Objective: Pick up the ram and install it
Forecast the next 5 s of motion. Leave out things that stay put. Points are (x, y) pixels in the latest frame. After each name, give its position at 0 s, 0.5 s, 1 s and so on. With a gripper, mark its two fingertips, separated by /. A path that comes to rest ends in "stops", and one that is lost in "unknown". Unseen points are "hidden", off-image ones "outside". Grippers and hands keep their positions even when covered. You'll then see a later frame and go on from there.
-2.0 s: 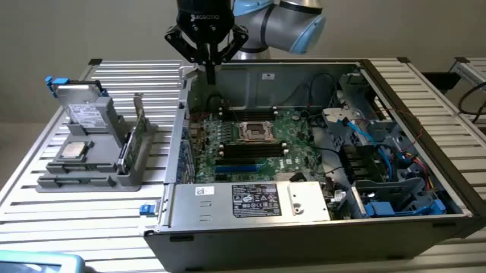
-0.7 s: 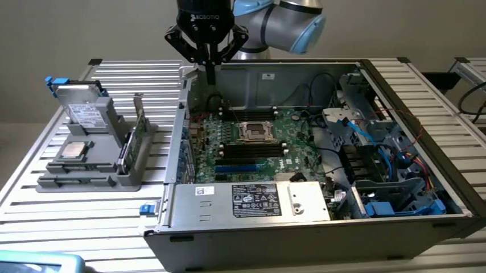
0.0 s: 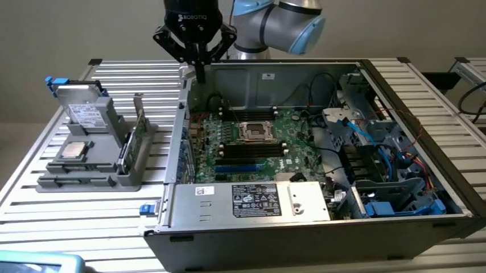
gripper: (203, 80)/(203, 80) (191, 81)/(191, 81) (181, 82)/(181, 82) (171, 84)/(171, 84) (163, 85)/(163, 85) (153, 88)/(152, 88) (140, 90)/(139, 90) (127, 93)/(127, 93) (115, 97)/(115, 97) (103, 102)/(103, 102) (91, 108)/(91, 108)

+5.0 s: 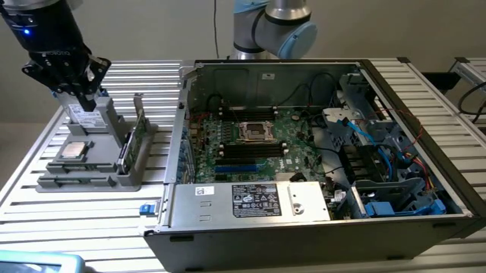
gripper: (91, 108)/(91, 108) (79, 113)/(79, 113) (66, 118)/(65, 118) (58, 122)/(58, 122) (59, 125)/(59, 125) (60, 124)/(59, 124) (60, 124)/(59, 124) (60, 125)/(59, 125) (65, 125)/(53, 125) stops

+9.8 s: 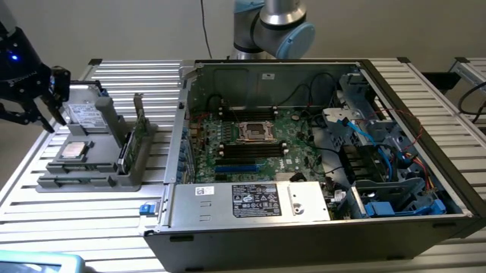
gripper: (60, 124)/(49, 131) (59, 125)/(50, 132) (59, 125)/(50, 133) (58, 126)/(49, 134) (57, 127)/(49, 135) (56, 129)/(50, 137) (56, 130)/(50, 138) (55, 131)/(49, 139) (55, 133)/(50, 141) (56, 138)/(51, 146) (54, 149)/(48, 158)

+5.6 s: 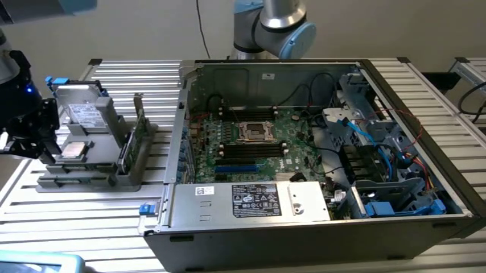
gripper: (55, 155)/(49, 164) (57, 158)/(51, 166) (60, 160)/(55, 169) (62, 163)/(58, 172) (65, 166)/(60, 174) (66, 170)/(62, 179) (73, 172)/(68, 181) (76, 173)/(72, 181) (75, 172)/(70, 181) (73, 175)/(69, 183) (75, 176)/(71, 185)

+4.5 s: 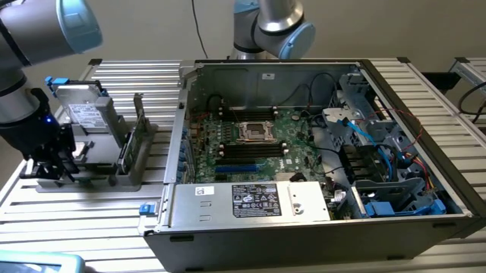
green RAM stick: (77, 180) (77, 180) (77, 180) (76, 179) (73, 176) (69, 172) (63, 168) (58, 163) (53, 159) (49, 154) (45, 150)
gripper: (73, 175)/(69, 183) (75, 176)/(71, 185) (75, 177)/(71, 185) (74, 180)/(73, 182) (70, 178)/(70, 179) (67, 175)/(66, 176) (62, 169)/(61, 171) (57, 164)/(56, 165) (52, 158)/(51, 160) (47, 153)/(46, 154) (46, 151)/(45, 152)

